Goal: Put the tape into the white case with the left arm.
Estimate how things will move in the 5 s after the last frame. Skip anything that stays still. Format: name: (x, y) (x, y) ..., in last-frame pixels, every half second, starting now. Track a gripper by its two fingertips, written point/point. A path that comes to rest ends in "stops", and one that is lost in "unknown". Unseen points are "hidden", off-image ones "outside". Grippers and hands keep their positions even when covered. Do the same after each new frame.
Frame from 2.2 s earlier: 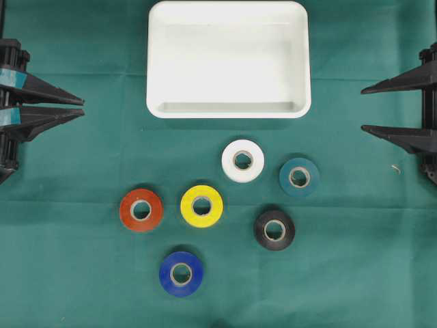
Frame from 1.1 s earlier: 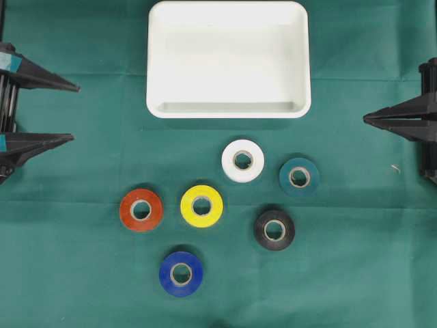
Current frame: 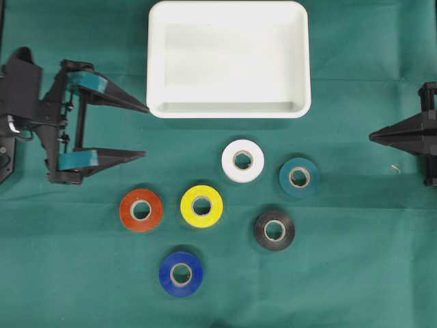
robot's left gripper: (146, 104)/(140, 161) (156, 106)/(150, 163) (160, 110)/(154, 166) (177, 121)/(171, 174) (182, 123)/(177, 176) (203, 132)/(199, 181) (223, 151)/(218, 197) (239, 158)/(235, 202) (242, 161)/(238, 204) (246, 161)/(243, 203) (242, 173)/(241, 185)

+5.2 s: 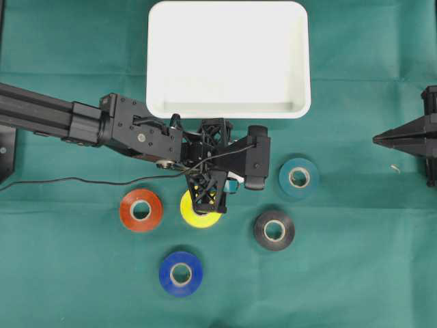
white tape roll: (242, 161) hidden hidden hidden (272, 83) stops
robot's left gripper: (241, 173)/(240, 185) (243, 166)/(242, 179) (261, 126)/(259, 139) (278, 96)/(276, 109) (278, 84)/(275, 110) (279, 77)/(274, 121) (253, 105)/(244, 153) (211, 124)/(202, 176) (167, 117)/(158, 170) (162, 119)/(153, 172) (149, 145)/(136, 194)

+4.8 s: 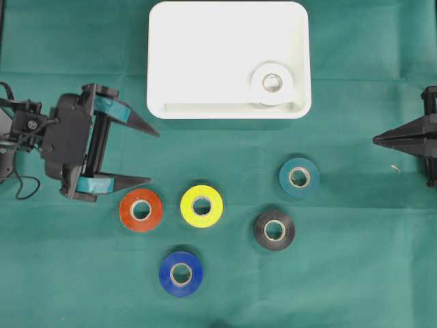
red tape roll: (141, 210) (141, 210) (141, 210) (141, 210) (142, 210) (143, 209) (145, 207) (147, 205) (160, 178) (193, 119) (218, 83)
robot's left gripper: (158, 132)/(147, 183) (137, 153)/(124, 201) (143, 162)/(131, 207) (149, 170)/(137, 213) (156, 174)/(144, 215) (152, 189)/(148, 202) (150, 190)/(147, 200) (152, 188)/(149, 199) (165, 163)/(163, 174) (198, 94)/(197, 105) (227, 59)/(226, 70)

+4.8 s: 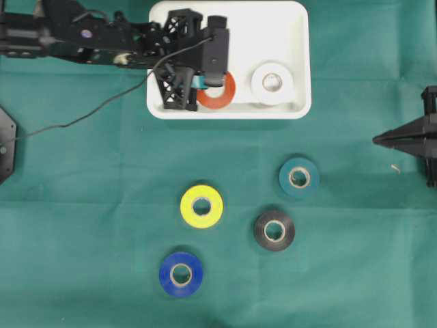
red tape roll: (214, 87) (224, 77) (223, 80) stops
robot's left gripper: (218, 67)/(218, 78) (228, 53)/(228, 63) (227, 52)/(226, 71) (221, 38)/(220, 80) (207, 60)/(206, 104) (171, 99)/(167, 148) (136, 122)/(127, 171) (125, 122)/(117, 172) (126, 123)/(117, 173) (142, 146)/(130, 194) (175, 169)/(162, 213)

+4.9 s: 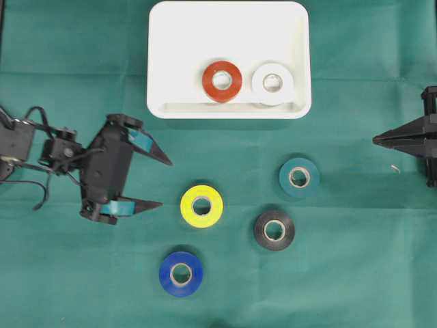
yellow tape roll: (201, 206) (201, 206) (201, 206) (201, 206) (200, 207) (198, 206) (191, 202) (185, 177) (180, 138) (173, 89) (175, 75)
robot's left gripper: (171, 163)/(158, 208) (188, 184)/(174, 227) (197, 195)/(183, 236) (204, 204)/(190, 243) (205, 214)/(196, 237) (202, 219)/(197, 231) (192, 215)/(187, 228) (185, 204)/(180, 217) (182, 153)/(179, 166) (176, 96)/(175, 109) (178, 81)/(177, 93)

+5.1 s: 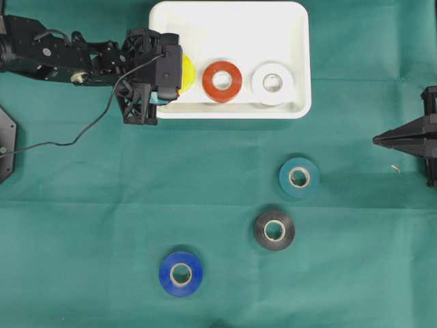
yellow tape roll: (175, 74) (185, 77) stops
robot's left gripper: (178, 80)/(178, 93) (180, 68)/(178, 110) (184, 79)/(180, 123) (186, 107)/(179, 152) (172, 142)/(162, 189) (163, 153)/(152, 200) (178, 155)/(168, 203) (225, 163)/(214, 211) (267, 174)/(259, 221) (298, 185)/(290, 230) (308, 172)/(304, 215)

